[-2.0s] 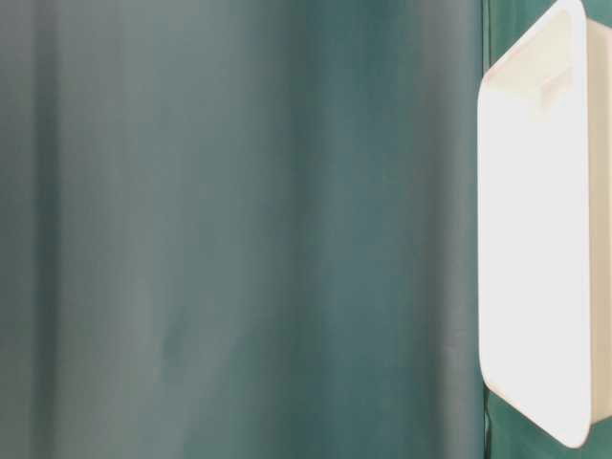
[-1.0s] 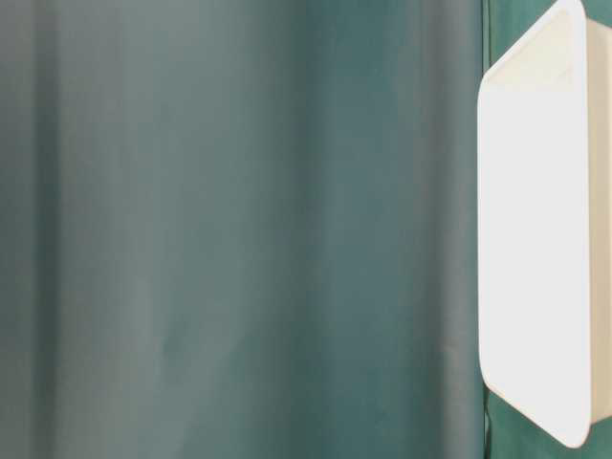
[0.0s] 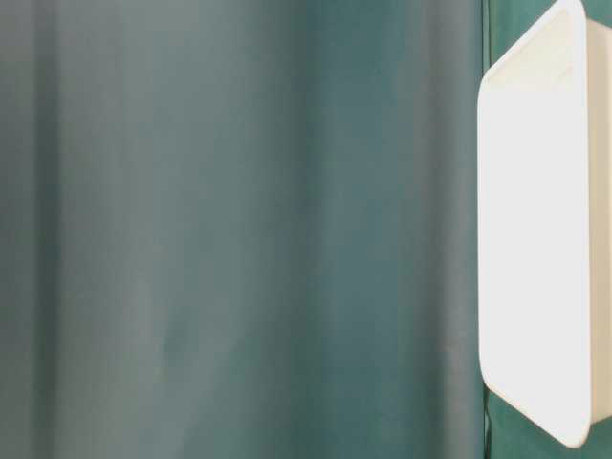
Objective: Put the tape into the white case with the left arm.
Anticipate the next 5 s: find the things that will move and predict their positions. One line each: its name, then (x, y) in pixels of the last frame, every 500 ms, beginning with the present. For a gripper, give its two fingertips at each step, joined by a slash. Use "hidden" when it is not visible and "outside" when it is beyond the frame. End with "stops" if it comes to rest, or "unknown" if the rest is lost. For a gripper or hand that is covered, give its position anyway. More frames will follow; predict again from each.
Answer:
teal tape roll: hidden hidden hidden hidden hidden hidden hidden hidden hidden (610, 273) (562, 257)
robot's left gripper: outside outside (547, 440)/outside (558, 435)/outside (593, 350)/outside outside outside outside outside outside (562, 267)/(577, 269)

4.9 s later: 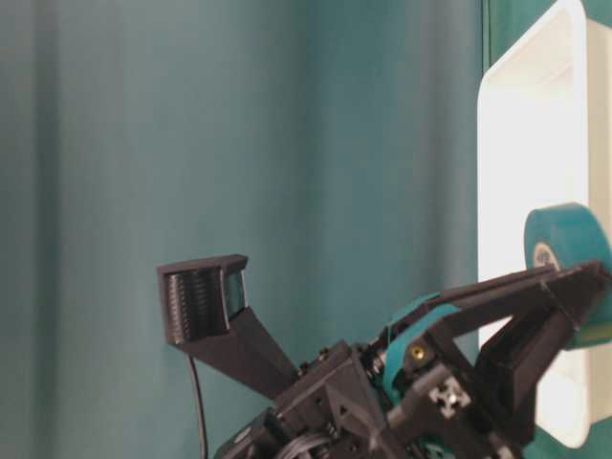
teal tape roll: (573, 274) (520, 192) (510, 130) (522, 110) (552, 105) (569, 103) stops
robot's left gripper: (572, 269)/(588, 273) (508, 204)/(521, 202) (507, 109)/(520, 102) (522, 93)/(536, 85) (511, 106)/(558, 80) (489, 105)/(532, 80) (437, 199)/(475, 196) (404, 318)/(436, 344) (390, 438)/outside outside outside

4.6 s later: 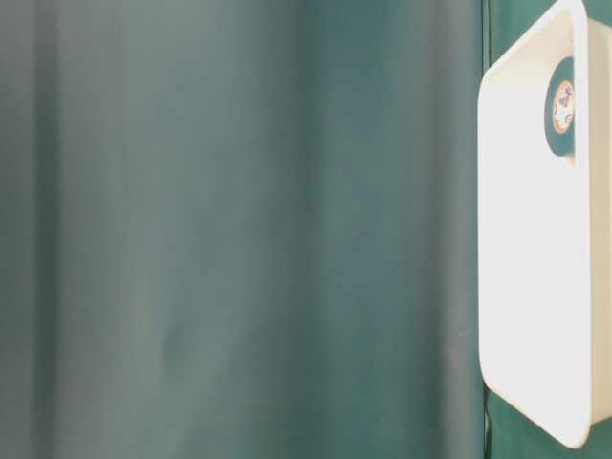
yellow tape roll: hidden hidden hidden hidden hidden hidden (608, 456) (566, 432) (538, 384) (525, 341) (548, 337)
robot's left gripper: outside outside outside outside outside outside outside outside (501, 364)/(518, 374) (529, 334)/(546, 341) (528, 332)/(545, 338)

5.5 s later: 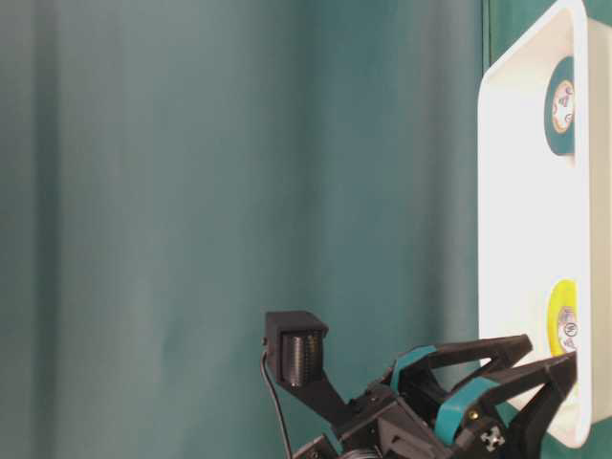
robot's left gripper: (521, 339)/(579, 362) (476, 355)/(531, 388) (433, 428)/outside outside outside outside outside (488, 446)/outside (545, 301)/outside (602, 217)/outside outside

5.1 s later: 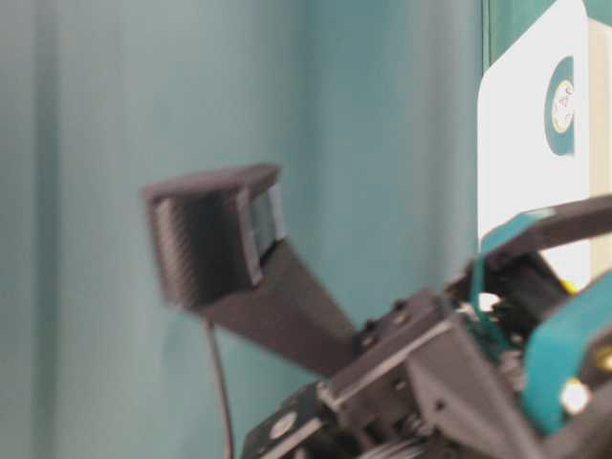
blue tape roll: hidden hidden hidden hidden hidden hidden hidden hidden (495, 298) (488, 313) (492, 315)
robot's left gripper: outside outside outside outside outside outside (594, 186)/outside (492, 227)/(505, 227) (466, 288)/(477, 287) (458, 308)/(469, 307) (464, 311)/(475, 309)

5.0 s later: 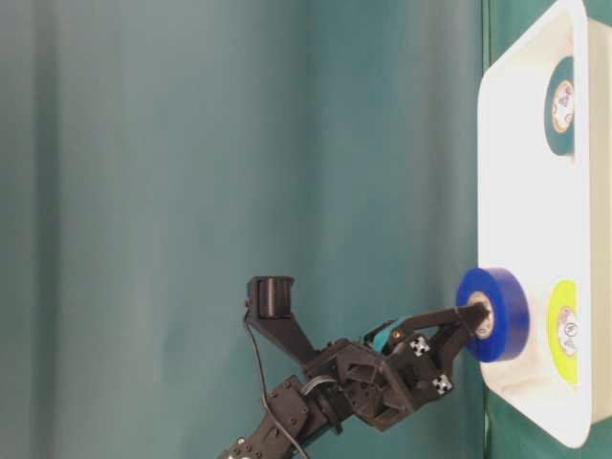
blue tape roll: (492, 315) (534, 317) stops
robot's left gripper: (464, 311)/(475, 309) (462, 330)/(503, 327) (422, 367)/(464, 378) (373, 445)/outside outside outside outside outside outside outside outside

